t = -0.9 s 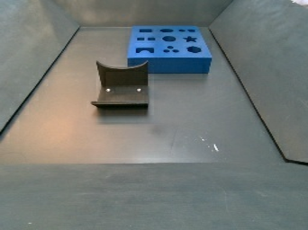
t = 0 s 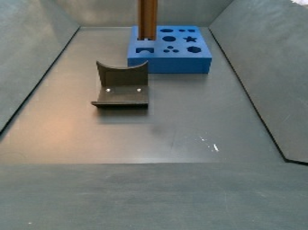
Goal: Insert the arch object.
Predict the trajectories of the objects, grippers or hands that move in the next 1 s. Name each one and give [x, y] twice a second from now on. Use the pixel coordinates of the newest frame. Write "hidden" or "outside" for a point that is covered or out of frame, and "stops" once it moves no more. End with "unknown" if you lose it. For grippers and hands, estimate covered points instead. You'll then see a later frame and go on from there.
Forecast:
brown arch peg: [147, 17] [145, 21] [145, 26]

